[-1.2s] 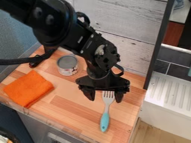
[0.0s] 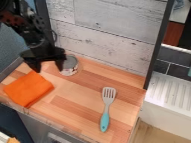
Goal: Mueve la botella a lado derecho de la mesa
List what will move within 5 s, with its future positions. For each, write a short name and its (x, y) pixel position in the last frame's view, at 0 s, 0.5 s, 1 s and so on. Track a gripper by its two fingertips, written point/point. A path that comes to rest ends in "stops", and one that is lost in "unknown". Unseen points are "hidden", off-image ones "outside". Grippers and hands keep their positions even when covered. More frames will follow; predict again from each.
small black bottle with red cap: (36, 61) (36, 61) (36, 61) (34, 61) (31, 61) (45, 59) (60, 58) (97, 77) (123, 93) (130, 101) (129, 100)
black robot gripper: (38, 72)/(61, 70) (27, 63)/(48, 61) (22, 61)/(41, 59) (24, 64)/(39, 62) (26, 65)/(37, 64) (40, 63)/(51, 62) (53, 61)/(66, 61) (91, 78)/(104, 80) (116, 93)/(130, 97) (122, 102)/(136, 107) (117, 100)/(137, 106)

